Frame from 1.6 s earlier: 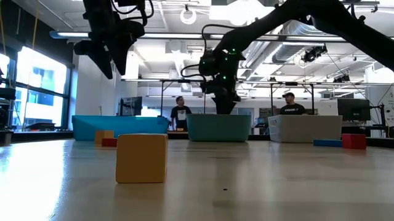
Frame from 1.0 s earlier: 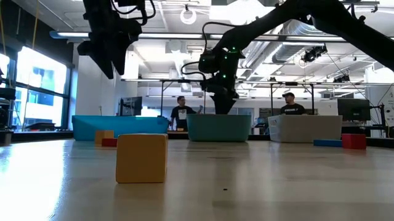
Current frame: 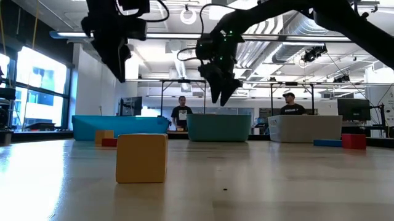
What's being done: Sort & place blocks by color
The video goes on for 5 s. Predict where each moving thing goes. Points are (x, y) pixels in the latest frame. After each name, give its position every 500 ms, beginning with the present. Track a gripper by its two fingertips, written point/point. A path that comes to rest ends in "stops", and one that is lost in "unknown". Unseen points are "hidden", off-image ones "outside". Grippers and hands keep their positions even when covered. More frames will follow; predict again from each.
flat red block: (114, 142) (114, 142) (114, 142) (114, 142) (119, 139) (140, 124) (168, 102) (185, 84) (195, 72) (197, 70) (197, 70)
robot's left gripper: (123, 82)/(119, 77) (125, 105)/(113, 103) (125, 130)/(112, 131) (119, 146)/(105, 150) (114, 147)/(109, 148) (133, 128)/(131, 128) (165, 107)/(167, 106) (183, 88)/(185, 87) (191, 76)/(192, 76) (193, 73)/(195, 73) (193, 70)/(196, 71)
robot's right gripper: (215, 104)/(222, 106) (214, 90)/(222, 93) (212, 83)/(221, 86) (212, 82)/(221, 85) (212, 82)/(220, 85) (212, 81)/(220, 86) (199, 70)/(207, 79) (193, 65)/(202, 76) (194, 64)/(201, 73) (195, 66)/(199, 71) (197, 69)/(199, 71)

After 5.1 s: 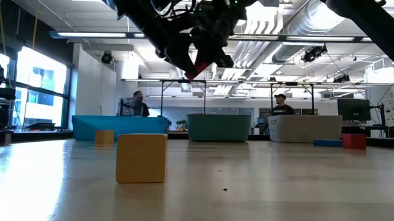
flat red block: (197, 70) (222, 78) (248, 86) (272, 93) (289, 108) hidden hidden hidden hidden hidden hidden
robot's left gripper: (193, 70)/(196, 71) (193, 69)/(199, 69) (188, 74)/(195, 74) (184, 77)/(193, 76) (181, 78)/(190, 77) (177, 82)/(185, 82) (164, 93)/(174, 92) (133, 107)/(146, 104) (111, 113)/(124, 112) (97, 123)/(111, 124) (97, 133)/(111, 134)
robot's right gripper: (198, 69)/(199, 71) (214, 81)/(215, 82) (247, 90)/(248, 90) (273, 88)/(274, 88) (285, 104)/(286, 104) (301, 120)/(304, 120) (297, 120)/(305, 120) (293, 120)/(301, 121) (289, 116)/(297, 117) (271, 98)/(278, 100) (266, 94)/(273, 96)

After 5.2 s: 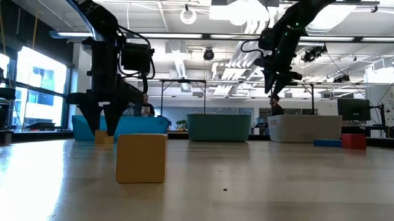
orange cube: (104, 137) (111, 135) (142, 123) (187, 94) (193, 74) (195, 89) (197, 109) hidden hidden hidden hidden
robot's left gripper: (97, 135)/(110, 135) (106, 135)/(112, 135) (141, 125)/(147, 122) (187, 93)/(191, 88) (190, 74)/(193, 70) (190, 84)/(193, 82) (197, 106)/(201, 104) (194, 114)/(200, 111) (194, 93)/(199, 89) (187, 73)/(192, 69) (188, 72)/(193, 67)
robot's right gripper: (266, 94)/(273, 96) (266, 94)/(273, 96) (266, 94)/(273, 96) (266, 94)/(273, 96) (264, 93)/(271, 96) (262, 92)/(270, 95) (263, 93)/(271, 95) (261, 93)/(269, 95) (270, 91)/(278, 94) (311, 102)/(315, 104) (336, 123)/(338, 123)

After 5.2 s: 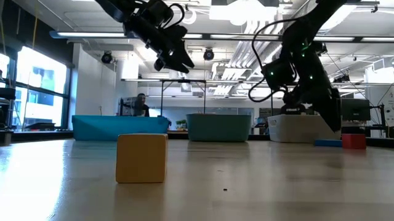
flat blue block: (329, 143) (329, 143) (329, 143) (298, 127) (252, 94) (232, 74) (222, 65) (221, 65) (221, 66) stops
robot's left gripper: (189, 72)/(194, 67) (190, 71)/(195, 66) (190, 72)/(195, 65) (191, 72)/(198, 63) (196, 68)/(203, 58) (200, 65)/(208, 53) (204, 61)/(213, 49) (210, 71)/(218, 59) (216, 70)/(221, 62) stops
robot's right gripper: (338, 130)/(340, 129) (345, 146)/(348, 144) (348, 148)/(349, 147) (314, 134)/(316, 134) (263, 102)/(264, 103) (242, 85)/(242, 85) (231, 73)/(231, 72) (230, 77)/(229, 76) stops

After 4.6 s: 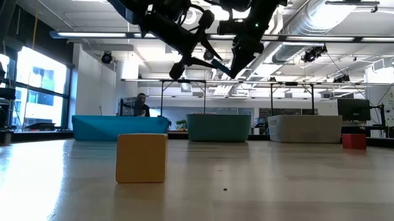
flat blue block: (222, 68) (223, 68) (220, 73) (199, 90) (163, 104) (148, 107) hidden hidden hidden hidden hidden
robot's left gripper: (218, 67)/(222, 61) (218, 67)/(222, 61) (218, 68)/(219, 66) (195, 83)/(197, 81) (156, 98)/(158, 98) (144, 100)/(146, 100) (140, 100)/(144, 101) (141, 100)/(146, 101) (144, 100)/(148, 100) (144, 100)/(149, 100) (147, 99)/(152, 99)
robot's right gripper: (231, 77)/(231, 77) (231, 77)/(231, 77) (232, 77)/(231, 77) (235, 79)/(238, 80) (238, 77)/(245, 82) (267, 84)/(277, 86) (294, 84)/(305, 82) (310, 90)/(320, 85) (340, 117)/(352, 113) (347, 136)/(363, 135) (353, 145)/(363, 144)

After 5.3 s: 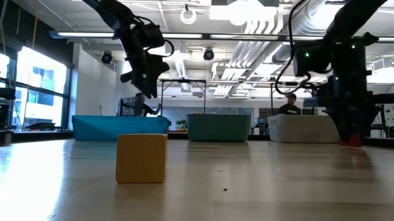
red cube: (350, 140) (310, 110) (294, 99) hidden hidden hidden hidden hidden hidden hidden hidden
robot's left gripper: (150, 98)/(155, 97) (153, 97)/(158, 96) (156, 96)/(161, 95) (162, 93)/(167, 92) (164, 93)/(172, 89) (173, 91)/(182, 84) (184, 85)/(195, 76) (192, 72)/(204, 58) (186, 58)/(203, 40) (176, 43)/(197, 23) (166, 30)/(190, 7)
robot's right gripper: (349, 143)/(358, 143) (298, 101)/(304, 102) (292, 99)/(297, 99) (296, 124)/(301, 123) (293, 121)/(301, 120) (289, 108)/(297, 107) (285, 102)/(294, 103) (287, 103)/(296, 106) (284, 100)/(291, 104) stops

